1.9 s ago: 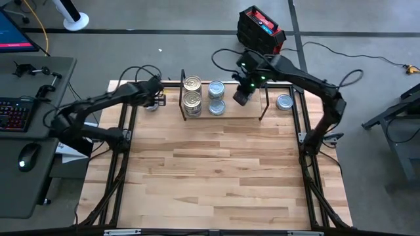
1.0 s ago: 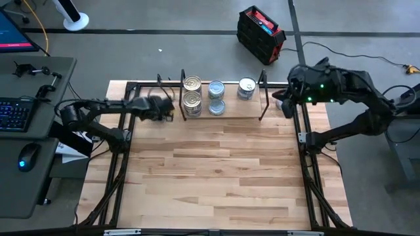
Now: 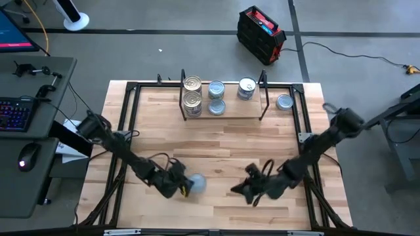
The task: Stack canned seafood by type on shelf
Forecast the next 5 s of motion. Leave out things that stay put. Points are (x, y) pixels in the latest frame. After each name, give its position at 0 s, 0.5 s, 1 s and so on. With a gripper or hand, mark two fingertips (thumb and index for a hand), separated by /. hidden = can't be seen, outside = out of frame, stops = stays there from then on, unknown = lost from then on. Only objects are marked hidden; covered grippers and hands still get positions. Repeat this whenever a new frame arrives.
robot's left gripper: (189, 181)/(189, 181) (196, 191)/(196, 191) (195, 187)/(195, 187) (193, 187)/(193, 187) (192, 189)/(192, 189) (194, 191)/(194, 191) (195, 195)/(195, 195) (195, 199)/(195, 199) (194, 199)/(194, 199) (194, 199)/(194, 199) (190, 200)/(190, 200)
robot's right gripper: (231, 188)/(231, 188) (218, 199)/(218, 199) (212, 185)/(212, 185) (206, 187)/(206, 187) (202, 185)/(202, 185) (200, 185)/(200, 185) (199, 186)/(199, 186) (200, 194)/(200, 194) (202, 199)/(203, 196) (200, 201)/(207, 184) (199, 200)/(205, 185)

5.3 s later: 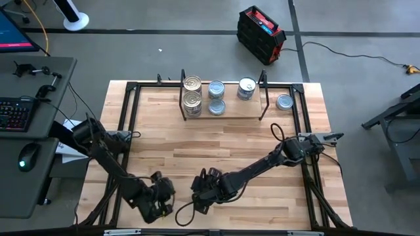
small light-blue tuna can: hidden hidden (219, 135) (220, 120) (219, 106) stops
robot's left gripper: (176, 192)/(176, 192) (171, 207)/(171, 207) (171, 208)/(171, 208) (174, 205)/(174, 205) (174, 205)/(174, 205) (175, 205)/(175, 205) (175, 205)/(175, 205) (174, 204)/(174, 204) (174, 204)/(174, 204) (174, 204)/(174, 204) (172, 207)/(172, 207)
robot's right gripper: (198, 195)/(202, 184) (229, 192)/(230, 186) (225, 170)/(227, 170) (218, 113)/(219, 115) (219, 102)/(221, 105) (216, 104)/(218, 108) (217, 104)/(219, 108) (211, 104)/(217, 112) (208, 104)/(216, 111) (207, 107)/(216, 114) (205, 116)/(215, 119)

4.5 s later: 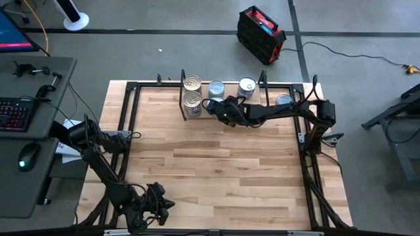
small light-blue tuna can: (284, 102) (284, 102) (284, 102) (284, 102) (284, 102) (284, 102) (284, 102) (284, 104) (284, 111) (285, 119) hidden
robot's left gripper: (174, 204)/(174, 204) (172, 207)/(172, 207) (175, 205)/(175, 205) (180, 204)/(180, 204) (192, 181)/(192, 181) (189, 162)/(189, 162) (169, 139)/(169, 139) (165, 128)/(165, 128) stops
robot's right gripper: (207, 107)/(216, 114) (205, 116)/(215, 119) (239, 172)/(251, 165) (268, 168)/(271, 167) (277, 123)/(278, 123) (282, 100)/(282, 100) (287, 100)/(287, 100) (282, 105)/(282, 105) (288, 116)/(288, 116) (291, 126)/(291, 126) (287, 130)/(287, 130)

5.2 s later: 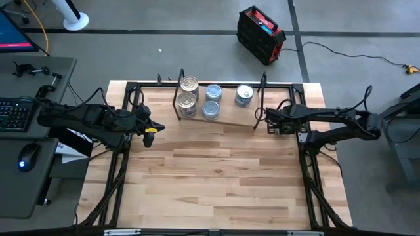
small light-blue tuna can: (211, 109) (206, 113) (204, 114) (202, 115) (202, 115) (204, 114) stops
small light-blue tuna can: hidden (281, 138) (281, 158) (276, 174) (249, 162) (245, 150) (246, 146) (229, 154) (207, 166) (203, 166) (202, 166)
wooden shelf with black handles: (220, 104) (217, 108) (215, 110) (214, 111) (214, 111) (215, 109) stops
small light-blue tuna can: (211, 112) (207, 115) (205, 117) (203, 118) (203, 118) (204, 116) stops
dark-blue pull-tab can: (244, 96) (241, 103) (240, 106) (240, 109) (240, 109) (240, 105) (241, 102) stops
robot's left gripper: (165, 127)/(165, 127) (165, 126)/(165, 126) (165, 126)/(165, 126) (165, 125)/(165, 125) (166, 123)/(166, 123) (166, 122)/(166, 122) (166, 122)/(166, 122) (169, 123)/(169, 123) (192, 141)/(192, 141) (194, 160)/(194, 160) (194, 162)/(194, 162)
robot's right gripper: (285, 133)/(285, 133) (281, 143)/(281, 143) (284, 161)/(284, 161) (275, 178)/(275, 178) (241, 169)/(241, 169) (241, 147)/(241, 147) (249, 138)/(249, 138) (231, 152)/(231, 152) (201, 167)/(201, 167) (228, 166)/(228, 166) (216, 164)/(216, 164)

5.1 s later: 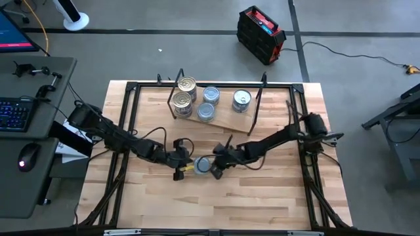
small light-blue tuna can: (202, 166) (196, 169) (193, 166) (193, 168) (193, 169) (193, 171) (193, 171) (193, 171) (198, 153) (207, 123) (207, 112)
robot's left gripper: (192, 162)/(192, 162) (194, 166)/(194, 166) (194, 161)/(194, 161) (192, 159)/(192, 159) (184, 156)/(184, 156) (177, 162)/(177, 162) (173, 175)/(173, 175) (172, 174)/(172, 174) (174, 171)/(174, 171) (172, 155)/(172, 155) (170, 158)/(170, 158)
robot's right gripper: (212, 164)/(212, 164) (204, 166)/(204, 166) (198, 166)/(198, 166) (194, 157)/(194, 157) (191, 151)/(191, 151) (190, 163)/(189, 157) (193, 172)/(187, 161) (198, 174)/(190, 165) (197, 169)/(195, 165) (215, 111)/(215, 105) (207, 93)/(208, 88)

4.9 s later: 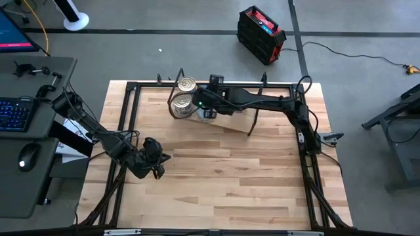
small light-blue tuna can: (207, 112) hidden hidden hidden hidden (234, 90) stops
black camera: hidden hidden hidden hidden hidden (236, 227) (245, 219) (235, 218) (235, 219) (233, 218) (231, 218)
hand on the right: outside outside outside outside outside outside outside (262, 231)/(254, 216) (262, 231)/(254, 217) (256, 228)/(252, 212) (253, 225)/(252, 209)
robot's right gripper: (209, 95)/(210, 90) (210, 98)/(211, 93) (211, 99)/(212, 94) (209, 106)/(210, 97) (201, 94)/(204, 86) (217, 83)/(222, 77) (226, 83)/(231, 80) (227, 88)/(232, 82) (227, 91)/(233, 83) (230, 93)/(237, 83) (229, 94)/(235, 83)

